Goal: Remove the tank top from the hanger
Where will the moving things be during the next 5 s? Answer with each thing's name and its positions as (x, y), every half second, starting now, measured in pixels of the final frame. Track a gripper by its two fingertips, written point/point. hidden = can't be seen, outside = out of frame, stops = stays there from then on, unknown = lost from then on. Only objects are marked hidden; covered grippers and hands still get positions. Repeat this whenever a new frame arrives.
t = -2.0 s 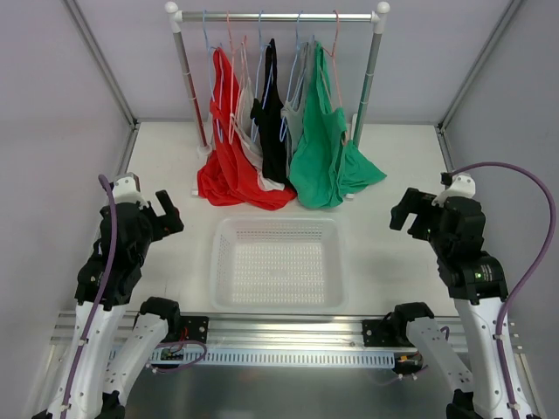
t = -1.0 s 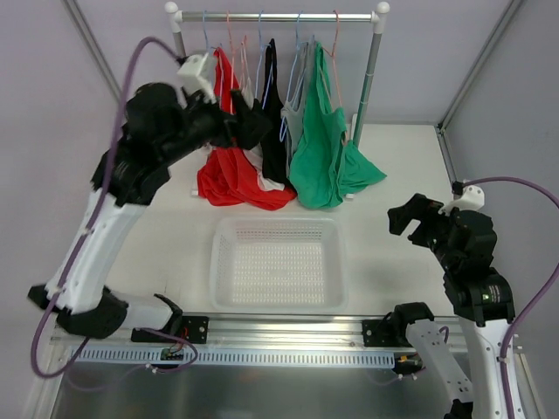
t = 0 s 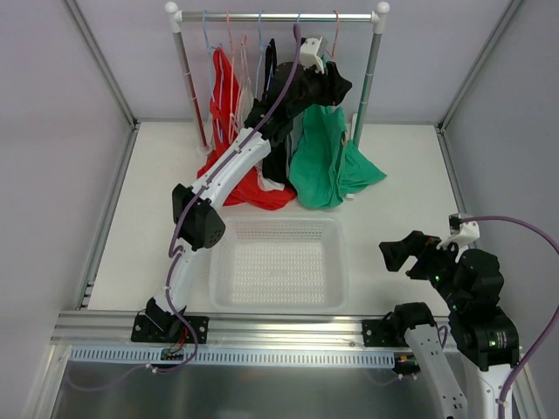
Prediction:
green tank top: (328, 150) (337, 154) (336, 149) (332, 147) (328, 150) (316, 155) (332, 164) (344, 164) (337, 166) (329, 162) (328, 162)
pink wire hanger: (334, 77) (348, 77) (341, 69) (328, 70) (316, 83) (299, 97) (347, 114) (372, 117) (355, 121) (334, 106) (331, 104)
robot's left gripper: (339, 81)/(351, 83) (344, 79)/(345, 79) (338, 71)/(339, 71) (328, 71)/(329, 71) (314, 81)/(314, 81) (288, 101)/(289, 101) (332, 119)/(333, 119) (361, 111)/(362, 111) (343, 117)/(344, 117) (317, 103)/(318, 103) (320, 104)/(321, 105)
robot's right gripper: (382, 243)/(412, 247) (384, 246)/(414, 249) (386, 245)/(417, 249) (388, 244)/(420, 247) (389, 242)/(421, 245) (371, 223)/(398, 220) (377, 154)/(402, 151) (422, 139)/(437, 141) (406, 135)/(423, 137) (377, 119)/(389, 118) (366, 111)/(375, 109)

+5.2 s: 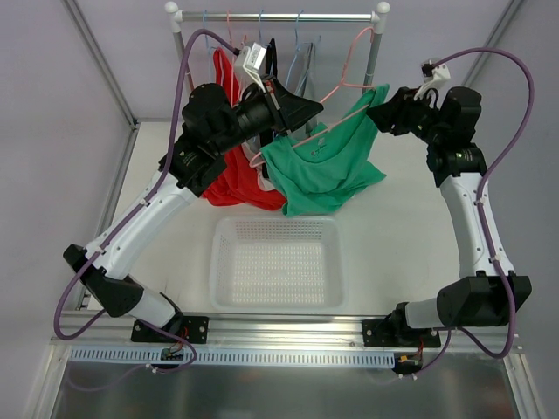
green tank top: (328, 162) (331, 162) (341, 158) (355, 152) (354, 160) (356, 164) (356, 176) (351, 189) stops
pink wire hanger: (333, 105) (337, 105) (355, 99) (387, 70) (384, 34) (381, 23) (377, 29) (359, 50) (335, 89) (338, 91) (338, 85)
robot's left gripper: (321, 104)/(322, 104) (327, 103)/(328, 104) (343, 96)/(344, 96) (372, 71)/(373, 71) (380, 30)/(380, 31) (356, 30)/(357, 30) (354, 34)/(355, 35) (350, 47)/(351, 47) (310, 114)/(311, 114) (295, 139)/(296, 139) (321, 98)/(322, 98)
robot's right gripper: (368, 110)/(378, 109) (373, 113)/(373, 113) (428, 99)/(428, 99) (451, 115)/(451, 115) (413, 177)/(413, 177) (445, 198)/(445, 198) (445, 212)/(445, 212) (441, 202)/(441, 202) (396, 183)/(414, 194) stops

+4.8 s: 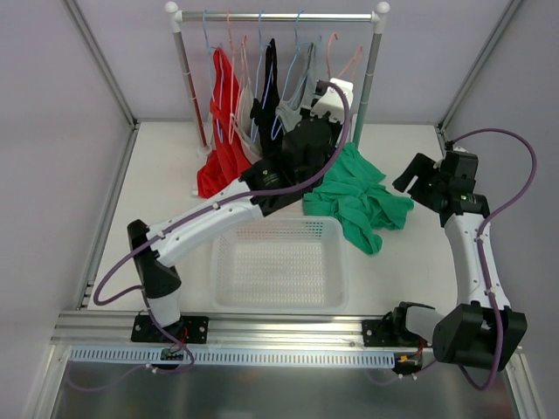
green tank top: (352, 189) (352, 189) (352, 189) (352, 189) (352, 189) (352, 189) (352, 189) (349, 189) (347, 184) (367, 164) (407, 140)
pink wire hanger: (339, 92) (337, 77) (338, 72) (332, 65) (333, 68) (329, 73) (329, 74) (320, 73) (325, 73) (321, 73) (327, 73)
robot's left gripper: (323, 111)/(324, 111) (316, 86)/(317, 86) (327, 77)/(328, 78) (319, 67)/(320, 68) (323, 75)/(324, 75) (317, 76)/(332, 82) (289, 45)/(329, 57) (261, 98)/(301, 115) (184, 176)/(220, 185) (166, 208)/(202, 216) (138, 219)/(174, 217)
robot's right gripper: (395, 183)/(417, 195) (395, 181)/(417, 193) (390, 189)/(411, 200) (384, 188)/(403, 199) (383, 189)/(402, 199) (378, 191)/(399, 202) (351, 200)/(376, 208) (350, 207)/(364, 209) (362, 194)/(362, 194) (393, 129)/(394, 129) (433, 67)/(433, 67)

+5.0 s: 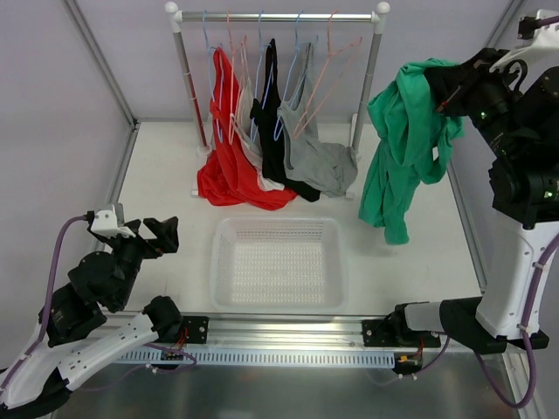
green tank top: (409, 140) (375, 149) (333, 174) (310, 208) (292, 237) (277, 257) (276, 263) stops
robot's left gripper: (139, 219)/(175, 217) (124, 225)/(161, 214) (111, 233)/(145, 213) (113, 233)/(147, 213) (112, 233)/(146, 213) (112, 233)/(145, 214) (120, 230)/(154, 211) (128, 228)/(162, 211) (135, 220)/(167, 203) (131, 220)/(166, 207) (140, 223)/(173, 211)
robot's right gripper: (432, 69)/(432, 69) (409, 75)/(409, 75) (343, 122)/(343, 122) (313, 154)/(313, 154) (291, 198)/(291, 198) (279, 242)/(279, 242) (285, 262)/(285, 262) (273, 274)/(282, 270) (297, 227)/(323, 219) (391, 210)/(428, 212) (397, 227)/(435, 230)

